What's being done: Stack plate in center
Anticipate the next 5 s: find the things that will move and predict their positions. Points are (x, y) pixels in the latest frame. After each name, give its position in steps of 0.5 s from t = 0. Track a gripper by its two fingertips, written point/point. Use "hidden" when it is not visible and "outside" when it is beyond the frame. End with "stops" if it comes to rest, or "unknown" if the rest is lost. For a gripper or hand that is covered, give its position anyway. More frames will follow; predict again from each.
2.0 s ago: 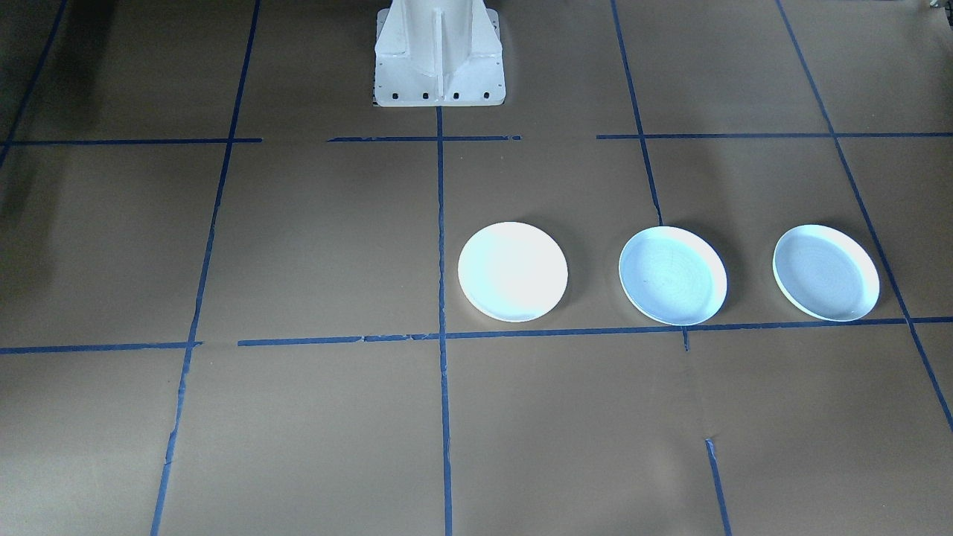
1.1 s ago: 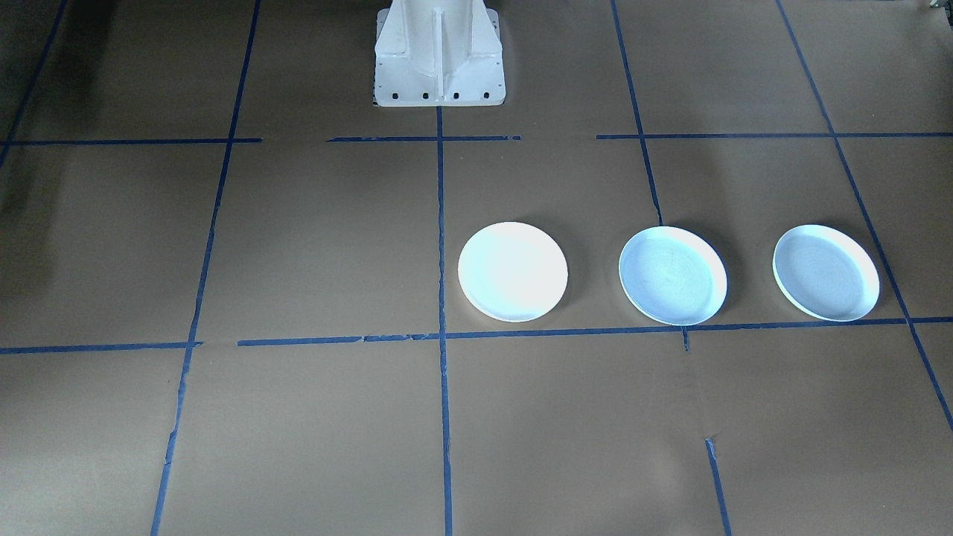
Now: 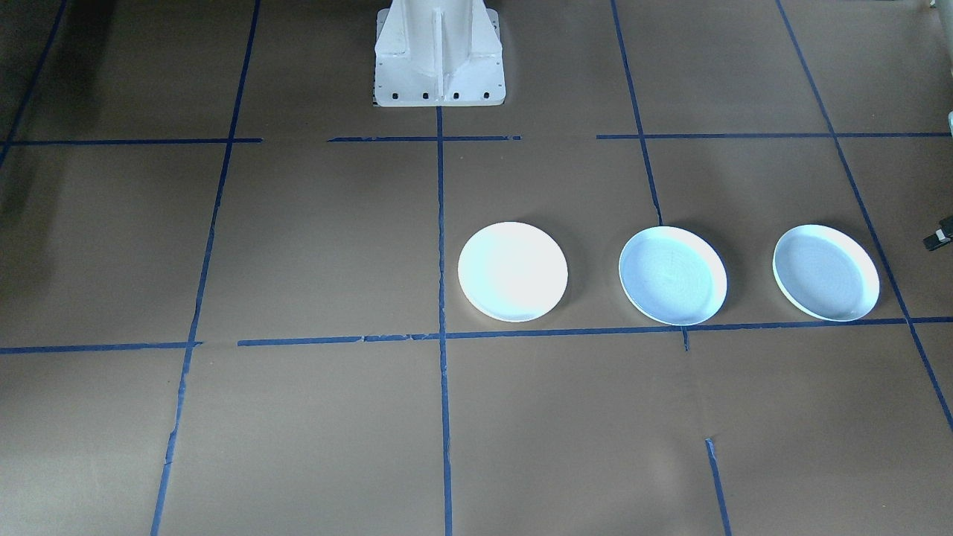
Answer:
light blue plate: (826, 272) (826, 272) (826, 272) (827, 272) (830, 266) (833, 261) (791, 267) (716, 281) (687, 280) (675, 276) (675, 270)
black gripper: (926, 244)/(937, 240) (900, 257)/(910, 251) (874, 270)/(883, 263) (853, 280)/(862, 272) (864, 273)/(870, 267) (875, 267)/(878, 263) (838, 272)/(839, 269) (764, 288)/(765, 285) (734, 288)/(735, 285) (721, 283)/(722, 280) (721, 277)/(722, 274)

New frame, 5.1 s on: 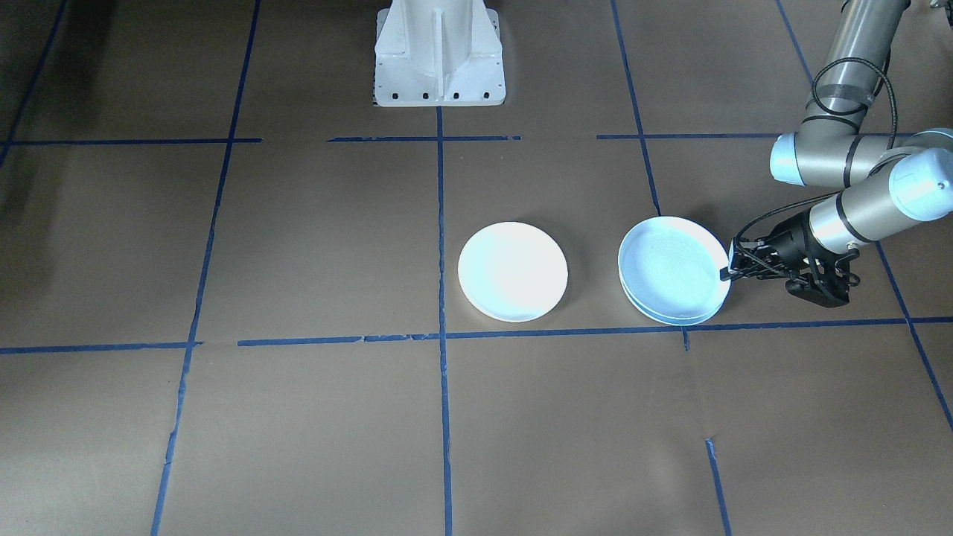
black gripper: (721, 275)/(722, 272) (725, 272)/(727, 269) (730, 270)/(731, 266) (730, 271)/(731, 268) (730, 273)/(731, 270) (731, 277)/(733, 274) (717, 278)/(722, 272) (701, 278)/(711, 270) (636, 280)/(644, 270) (583, 277)/(589, 267) (557, 268)/(564, 258)

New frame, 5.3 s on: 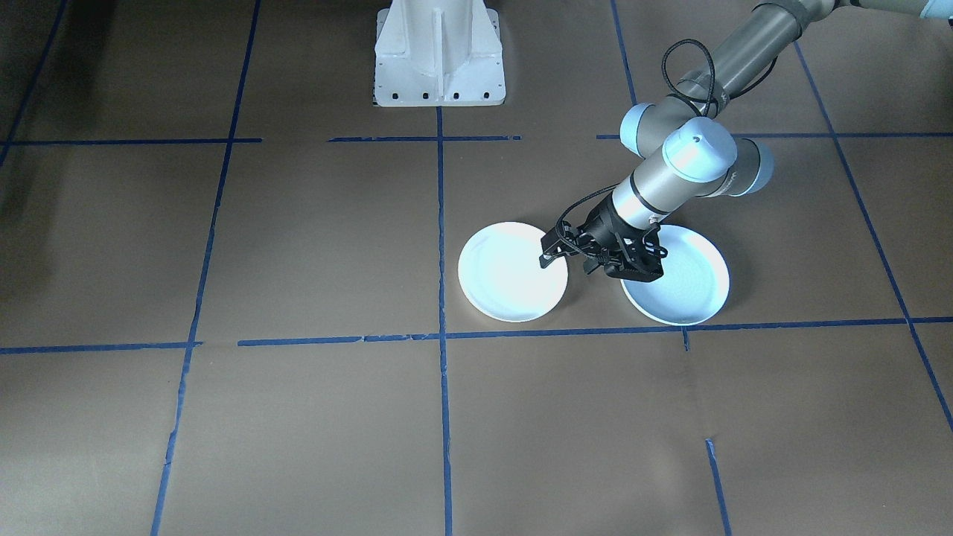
white plate: (512, 271) (511, 272) (510, 273) (523, 274) (615, 278) (674, 277) (686, 272) (686, 272) (685, 272) (679, 272) (675, 273)
black gripper: (542, 262)/(549, 253) (547, 265)/(553, 258) (552, 268)/(557, 264) (570, 272)/(573, 269) (664, 276)/(667, 273) (724, 276)/(726, 273) (734, 271)/(736, 268) (734, 271)/(736, 268) (734, 271)/(736, 268) (728, 269)/(733, 264) (747, 266)/(755, 259)

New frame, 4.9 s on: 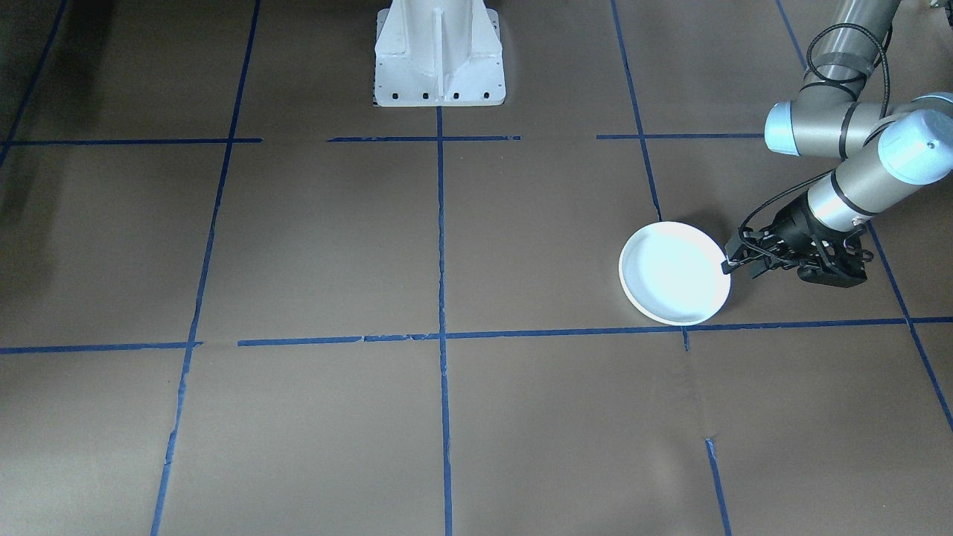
black gripper: (724, 268)/(731, 261) (805, 261)/(813, 253) (887, 254)/(895, 246) outside outside outside outside outside outside outside outside

